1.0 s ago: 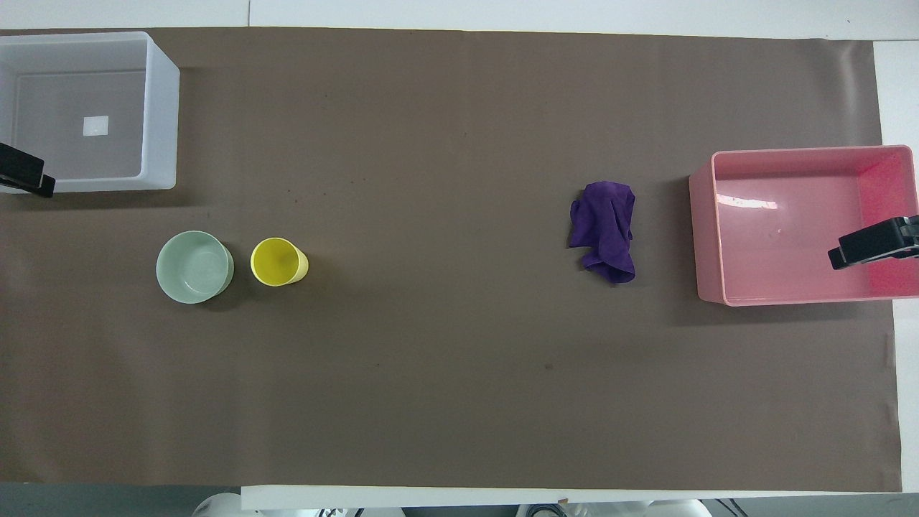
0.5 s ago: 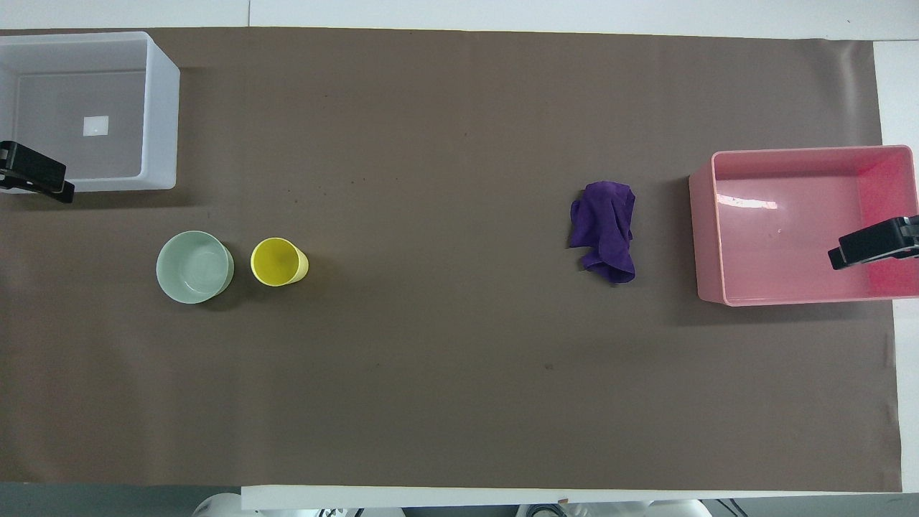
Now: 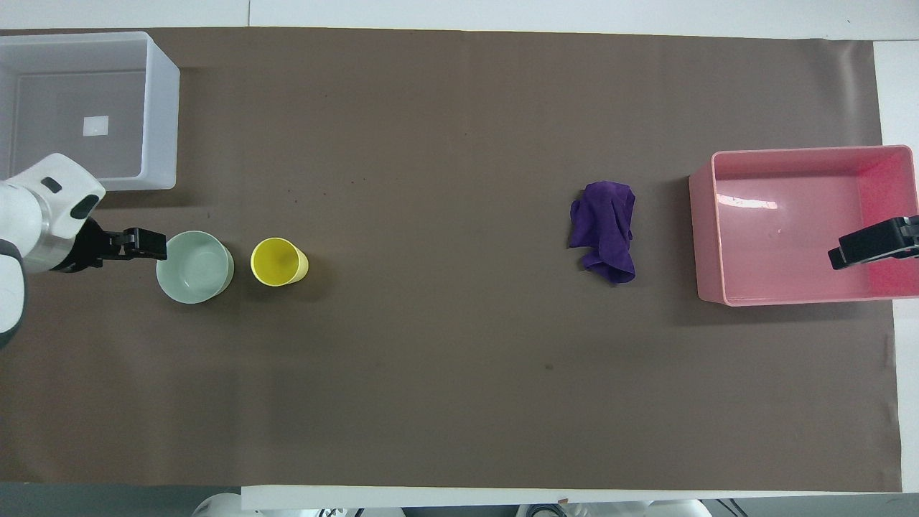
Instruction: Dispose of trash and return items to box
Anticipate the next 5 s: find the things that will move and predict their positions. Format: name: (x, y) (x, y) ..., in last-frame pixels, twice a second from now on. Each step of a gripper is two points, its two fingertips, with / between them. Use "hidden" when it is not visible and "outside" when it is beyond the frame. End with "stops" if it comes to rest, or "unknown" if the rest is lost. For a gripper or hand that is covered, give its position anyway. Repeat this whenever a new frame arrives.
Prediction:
pale green bowl: (195, 267) (198, 266) (195, 252) (154, 205) (94, 118) (104, 109) stops
purple cloth: (603, 230) (603, 230) (603, 230) (603, 230) (603, 230) (616, 222) (700, 199) (811, 219) (811, 246) (769, 246) (765, 248)
robot's left gripper: (162, 254)/(103, 261) (185, 263)/(157, 268) (168, 261)/(167, 261) (100, 204)/(98, 205) (41, 123)/(39, 124) (75, 123)/(73, 123) (67, 110)/(47, 117) (106, 109)/(46, 121) (279, 239)/(223, 246) (278, 263)/(228, 270) (255, 253)/(238, 256)
robot's right gripper: (911, 248)/(837, 259) (878, 226)/(803, 238) (745, 203)/(680, 211) (654, 217)/(602, 222) (633, 228)/(598, 231) (625, 220)/(620, 221) (698, 197)/(693, 197) (852, 216)/(846, 217) (820, 244)/(815, 244) (789, 240)/(772, 240) (828, 203)/(771, 208)

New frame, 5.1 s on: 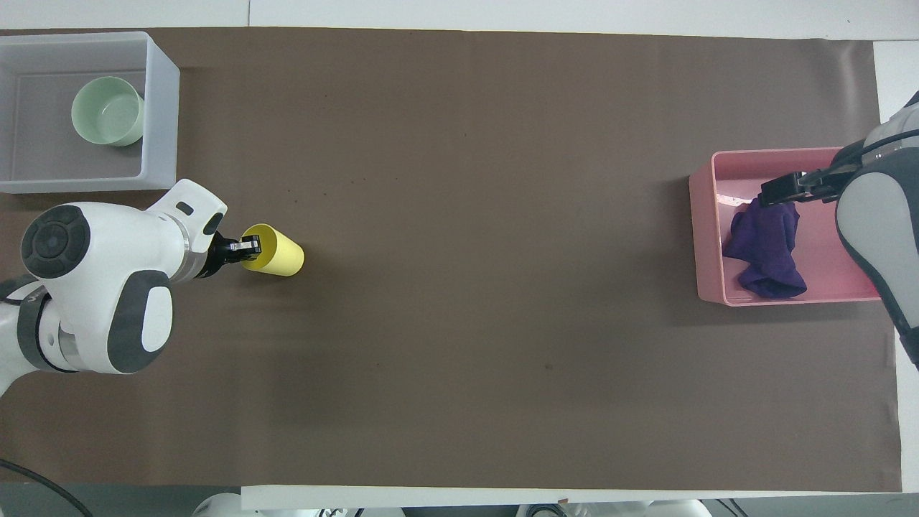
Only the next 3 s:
yellow cup: (271, 250) (182, 173) (57, 105) (97, 106) stops
robot's left gripper: (251, 251)/(243, 252) (141, 171)/(138, 173) (20, 105)/(17, 106) (77, 107)/(66, 112) (67, 107)/(13, 127) (69, 175)/outside (78, 173)/outside
robot's right gripper: (820, 196)/(761, 201) (843, 194)/(776, 200) (865, 229)/(791, 240) (872, 241)/(796, 253) (873, 242)/(797, 254) (873, 242)/(797, 254) (873, 231)/(796, 242)

